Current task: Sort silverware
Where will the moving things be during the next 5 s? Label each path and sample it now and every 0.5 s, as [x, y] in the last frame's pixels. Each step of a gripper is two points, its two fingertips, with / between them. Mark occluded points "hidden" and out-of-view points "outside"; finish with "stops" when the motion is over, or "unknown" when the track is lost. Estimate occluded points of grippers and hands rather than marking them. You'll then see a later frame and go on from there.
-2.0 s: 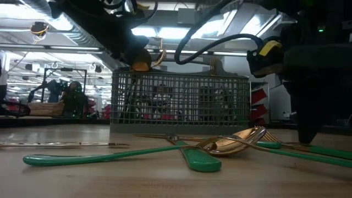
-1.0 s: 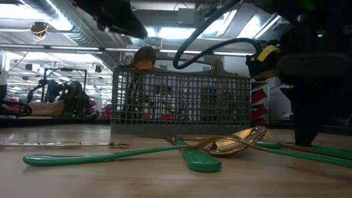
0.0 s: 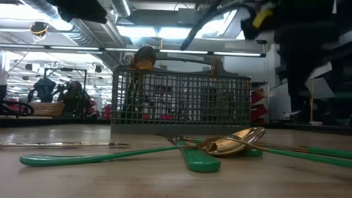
small gold fork with green handle: [296, 101] [244, 16] [234, 21] [234, 51] [235, 80] [235, 97] stops
robot's left gripper: [105, 20]/[105, 15] [102, 22]/[102, 16] [102, 22]/[102, 16] [102, 22]/[102, 16] [98, 23]/[97, 17] outside outside outside outside outside outside
robot's right gripper: [286, 91]/[286, 91] [232, 8]/[232, 8] [231, 19]/[231, 19] [230, 46]/[230, 46] [229, 62]/[232, 63] [227, 64]/[234, 66] [223, 59]/[231, 60] [217, 46]/[225, 47] [214, 41]/[222, 42] stops

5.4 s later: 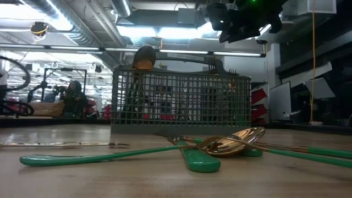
gold fork with green handle: hidden [74, 28] [147, 22] [215, 31] [231, 50] [233, 70] [233, 86] stops
robot's left gripper: outside [25, 63]/[25, 62] outside [213, 17]/[213, 17] [232, 48]/[233, 48] [229, 37]/[234, 35] [186, 18]/[187, 11] outside [93, 65]/[72, 50] [101, 80]/[83, 70] [101, 80]/[85, 69]
robot's right gripper: [218, 39]/[226, 39] [229, 32]/[236, 33] [235, 30]/[241, 30] [239, 24]/[245, 24] [241, 23]/[246, 23] [241, 25]/[246, 25] [241, 30]/[246, 31] outside/[243, 8] [256, 40]/[255, 51] [260, 104]/[257, 111] [262, 103]/[258, 109]

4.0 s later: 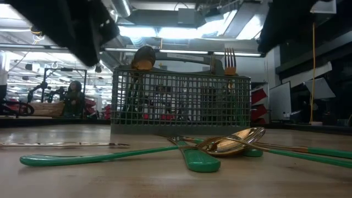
gold fork with green handle: [275, 150] [275, 150] [275, 150] [274, 145] [271, 117] [278, 34] hidden [227, 30] [220, 43] [218, 50] [217, 56]
gold spoon with green handle: [150, 150] [150, 150] [150, 150] [154, 152] [174, 159] [182, 162] stops
gold knife with green handle: [193, 153] [193, 153] [193, 153] [188, 154] [164, 157] [154, 158] stops
robot's left gripper: [93, 65]/[72, 50] [101, 80]/[83, 70] [101, 80]/[85, 69] [101, 80]/[84, 69] [99, 80]/[82, 70] outside [109, 8]/[104, 2] [110, 18]/[107, 15] [114, 23]/[113, 22] [119, 27]/[118, 27] [119, 27]/[118, 27]
robot's right gripper: [256, 40]/[255, 51] [260, 104]/[257, 111] [262, 103]/[258, 109] [255, 156]/[253, 153] [254, 150]/[254, 149] [235, 33]/[235, 34] outside [218, 29]/[219, 29] [220, 45]/[220, 45] [209, 54]/[209, 54] [209, 55]/[211, 55]

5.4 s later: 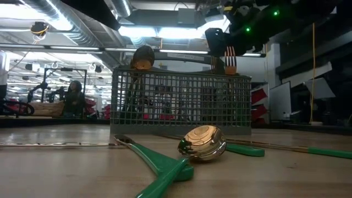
gold fork with green handle: [216, 61] [221, 74] [220, 86] stops
gold knife with green handle: [33, 145] [33, 145] [33, 145] [33, 145] [33, 145] [33, 145] [32, 145] [31, 146] [31, 145] [25, 144] [25, 144]
robot's left gripper: [118, 27]/[118, 27] [117, 29]/[116, 29] [114, 31]/[113, 31] [79, 63]/[74, 57] [25, 120]/[8, 122] [8, 142]/outside outside outside outside outside outside
robot's right gripper: [209, 54]/[211, 54] [206, 52]/[212, 52] [215, 27]/[220, 28] outside outside/[238, 3] outside/[238, 3] outside/[238, 3] outside/[239, 7] stops

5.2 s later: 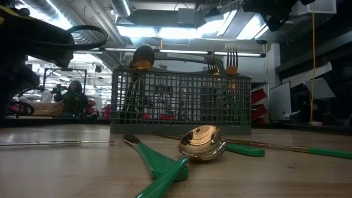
gold knife with green handle: [25, 144] [26, 144] [26, 145] [28, 146] [29, 146] [29, 146] [30, 147] [35, 147] [45, 138] [48, 136] [52, 135]
gold knife with green handle: [155, 158] [155, 158] [155, 158] [155, 158] [155, 158] [155, 158] [155, 158] [156, 158] [163, 158] stops
robot's left gripper: outside outside outside outside outside outside outside [25, 152]/[21, 153] [41, 136]/[39, 136] [35, 135]/[32, 136] [41, 134]/[39, 134]
robot's right gripper: outside/[240, 7] outside/[240, 7] outside/[240, 7] outside/[240, 7] outside/[240, 7] outside/[239, 9] [218, 14]/[213, 24] [183, 31]/[180, 39] [158, 54]/[157, 58] [160, 49]/[158, 53] [186, 42]/[183, 45]

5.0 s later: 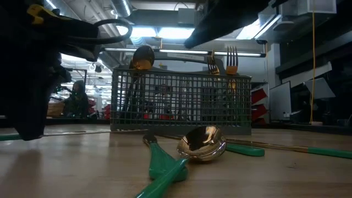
gold knife with green handle: [52, 135] [74, 133] [100, 121] [121, 106] [158, 78] [192, 48] [192, 48] [185, 56] [185, 69] [185, 78] [184, 82]
robot's left gripper: [41, 134]/[39, 134] [70, 131]/[69, 132] [106, 120]/[106, 120] [135, 100]/[135, 100] [162, 75]/[163, 74] [194, 45]/[195, 44] [204, 34]/[205, 33] [186, 54]/[187, 53] [174, 63]/[175, 63] [169, 52]/[169, 51] [158, 12]/[158, 10]
robot's right gripper: [186, 42]/[183, 45] [209, 24]/[207, 26] [223, 21]/[220, 22] [233, 15]/[229, 16] [242, 6]/[239, 7] outside outside outside outside outside [263, 26]/[260, 34]

